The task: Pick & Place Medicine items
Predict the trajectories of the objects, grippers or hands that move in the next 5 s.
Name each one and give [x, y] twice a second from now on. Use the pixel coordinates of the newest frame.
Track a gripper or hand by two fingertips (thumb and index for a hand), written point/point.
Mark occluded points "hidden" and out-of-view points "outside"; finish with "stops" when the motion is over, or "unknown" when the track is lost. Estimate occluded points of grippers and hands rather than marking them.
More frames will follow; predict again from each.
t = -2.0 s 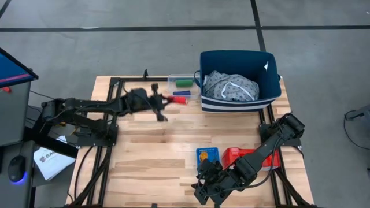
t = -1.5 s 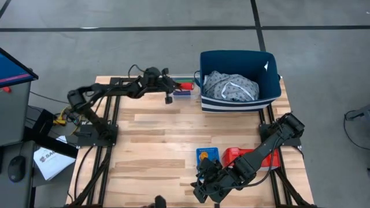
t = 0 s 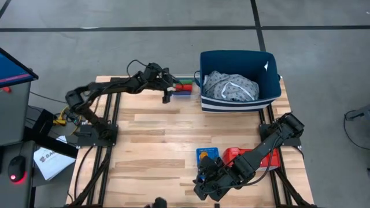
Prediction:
robot's left gripper: [180, 83]/[180, 91] [167, 94]/[167, 99] [158, 115]/[158, 115] [152, 129]/[152, 129] [151, 133]/[151, 133] [147, 132]/[147, 132] [145, 131]/[145, 131] [146, 126]/[146, 126] stops
robot's right gripper: [193, 182]/[198, 174] [198, 187]/[203, 179] [196, 184]/[201, 176] [195, 183]/[200, 175] [195, 183]/[200, 175] [195, 183]/[200, 176] [195, 183]/[200, 175] [196, 184]/[201, 176] [194, 182]/[199, 174] [184, 168]/[187, 158] [161, 150]/[162, 138]

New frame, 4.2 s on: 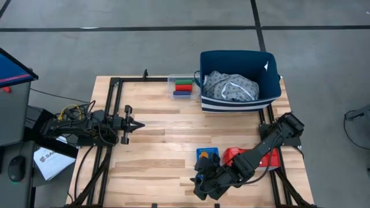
gray patterned gown: [231, 88] [231, 88] [231, 88] [231, 87] [231, 87] [231, 90] [231, 93] [232, 96] [230, 95] stops
robot's right gripper: [190, 180]/[195, 171] [174, 161]/[177, 150] [157, 140]/[157, 130] [161, 126]/[159, 117] [168, 113]/[167, 104] [191, 112]/[190, 104] [200, 124]/[198, 115] [202, 135]/[199, 125] [204, 135]/[200, 125] [210, 139]/[206, 128] [220, 169]/[212, 160]

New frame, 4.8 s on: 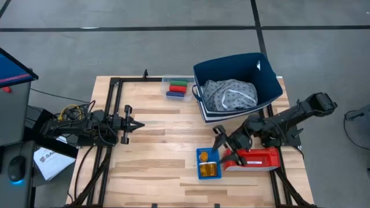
gray patterned gown: [230, 95] [229, 93] [228, 90] stops
robot's right gripper: [219, 163]/[212, 153] [207, 153]/[201, 145] [193, 128]/[190, 121] [186, 118]/[184, 111] [186, 122]/[183, 114] [196, 151]/[190, 143] [204, 135]/[203, 126] [208, 129]/[209, 121] [216, 128]/[216, 120] stops

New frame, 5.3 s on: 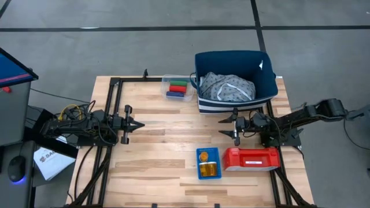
robot's right gripper: [219, 130]/[218, 122] [224, 130]/[224, 122] [231, 126]/[231, 117] stops

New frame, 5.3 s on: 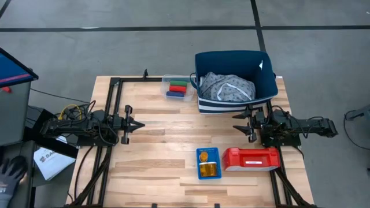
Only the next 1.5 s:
gloved hand: [1, 168]/[8, 159] [4, 166]/[12, 158] stops

